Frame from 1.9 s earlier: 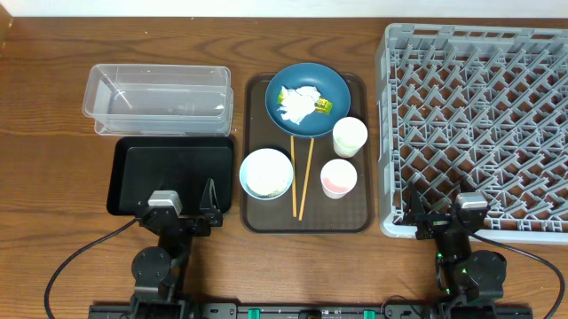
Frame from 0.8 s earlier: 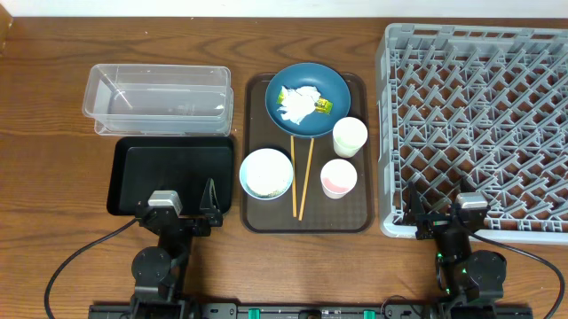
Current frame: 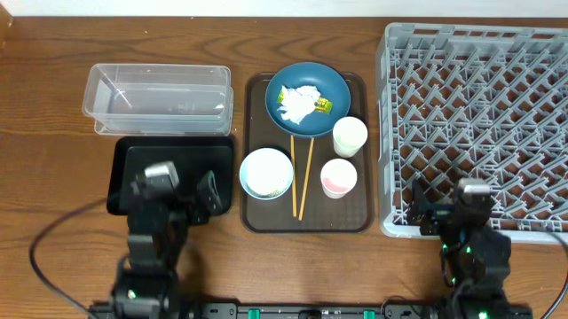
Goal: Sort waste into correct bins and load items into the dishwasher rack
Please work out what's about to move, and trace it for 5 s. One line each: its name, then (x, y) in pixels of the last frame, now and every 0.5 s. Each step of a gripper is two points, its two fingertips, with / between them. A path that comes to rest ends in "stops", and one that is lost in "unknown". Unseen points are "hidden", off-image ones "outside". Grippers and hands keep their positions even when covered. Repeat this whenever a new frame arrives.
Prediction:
crumpled white napkin: (298, 104) (298, 104) (298, 104) (298, 104) (298, 104) (299, 103) (300, 102) (301, 101) (301, 101) (299, 99) (270, 82)
robot's left gripper: (168, 183)/(210, 173) (179, 187)/(223, 174) (189, 140)/(232, 129) (255, 72)/(295, 80) (287, 98)/(318, 111) (288, 105)/(314, 116) (284, 108)/(306, 117) (285, 109)/(301, 115) (291, 111)/(295, 113) (289, 106)/(290, 107) (215, 80)/(216, 80)
robot's right gripper: (415, 180)/(463, 180) (412, 161)/(460, 162) stops

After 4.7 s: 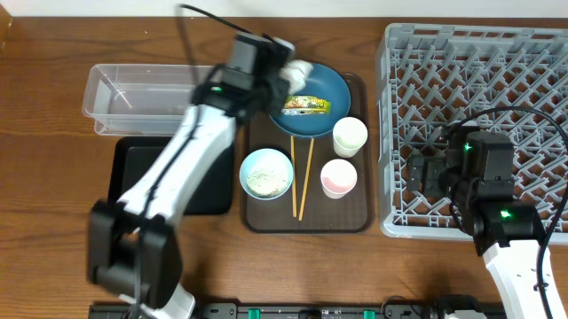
crumpled white napkin: (292, 76) (256, 87) (220, 97) (191, 105) stops
yellow snack wrapper: (305, 105) (305, 105) (305, 105) (305, 105) (305, 105) (305, 106) (303, 106) (303, 103) (302, 98) stops
robot's left gripper: (274, 85)/(275, 85) (188, 84)/(189, 84) (196, 80)/(227, 77) (276, 77)/(310, 92) (299, 111)/(328, 98) (304, 120)/(325, 97) (301, 115)/(318, 93) (303, 115)/(313, 103) (305, 112)/(310, 106) (298, 105)/(305, 95) (295, 106)/(303, 93)

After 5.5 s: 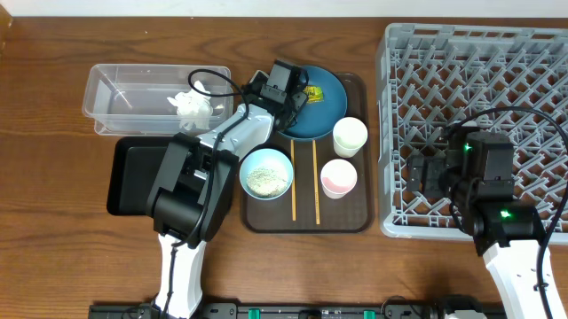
robot's left gripper: (289, 109)/(297, 96) (289, 102)/(289, 101) (289, 96)/(289, 96) (271, 71)/(290, 65) (269, 76)/(293, 91) (278, 52)/(301, 72) (294, 94)/(310, 118) (295, 86)/(313, 112) (296, 92)/(312, 116) (304, 106)/(304, 106) (292, 87)/(292, 88)

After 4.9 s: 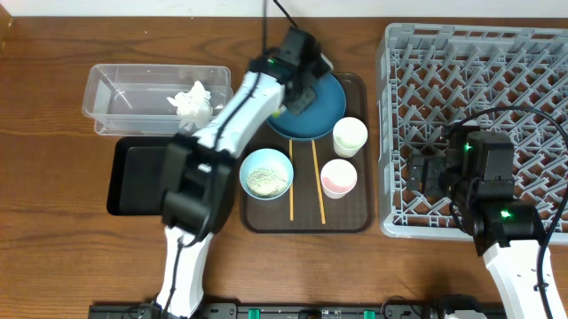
yellow snack wrapper: (293, 97) (230, 92) (162, 90) (176, 105) (173, 105) (170, 104) stops
light blue bowl: (266, 174) (266, 174) (266, 174) (266, 174) (266, 174) (266, 174) (265, 174) (260, 173) (256, 173) (223, 161) (212, 166)
white rice: (265, 181) (265, 181) (265, 181) (265, 181) (265, 181) (265, 181) (264, 181) (260, 180) (256, 180) (224, 168) (204, 175)
robot's left gripper: (296, 93)/(296, 93) (212, 68)/(213, 68) (157, 80)/(158, 78) (160, 93)/(176, 63) (228, 113)/(263, 96) (268, 161)/(303, 158) (280, 170)/(298, 169) (290, 180)/(294, 180) (286, 178)/(287, 178) (249, 157)/(250, 157) (226, 158)/(227, 158)

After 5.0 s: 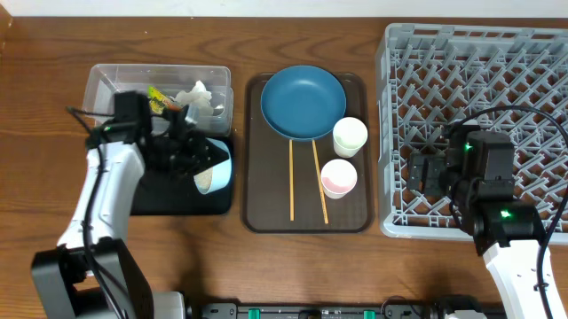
light blue bowl: (212, 166) (195, 159) (184, 159) (174, 157) (178, 151) (191, 151) (224, 160) (256, 168) (269, 172) stops
white rice: (204, 175) (192, 190) (185, 189) (179, 188) stops
pink cup: (338, 178) (338, 178) (338, 178) (338, 178) (338, 178) (338, 178) (338, 178) (338, 178) (338, 178) (338, 178) (327, 153)
robot's left gripper: (226, 158)/(227, 158) (196, 150)/(196, 150) (175, 147)/(175, 146) (174, 145)/(173, 144) (171, 140)/(171, 140) (203, 134)/(204, 134) (280, 166)/(281, 166) (275, 176)/(294, 179) (292, 148)/(313, 152) (317, 176)/(330, 180) (310, 166)/(311, 166)

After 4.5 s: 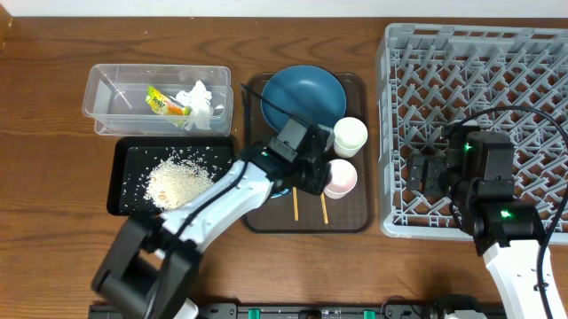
pink cup: (338, 178) (327, 153) (317, 129) (326, 130) (329, 136) (329, 139) (329, 139) (347, 135) (436, 123) (516, 121) (556, 160)
robot's left gripper: (317, 176)/(330, 180) (310, 166)/(311, 166) (283, 103)/(283, 103) (320, 133)/(320, 132) (321, 137)/(321, 136) (321, 139)/(322, 139) (321, 139)/(321, 139) (316, 139)/(321, 136) (255, 151)/(271, 148) (226, 143)/(247, 141) (225, 145)/(246, 143)
robot's right gripper: (409, 160)/(456, 160) (410, 159)/(458, 160) (368, 171)/(400, 155) (328, 176)/(343, 139) (331, 172)/(336, 128) (331, 166)/(336, 131) (331, 162)/(336, 130) (333, 155)/(342, 134) (400, 128)/(420, 124) (523, 131)/(551, 144) (566, 156)/outside

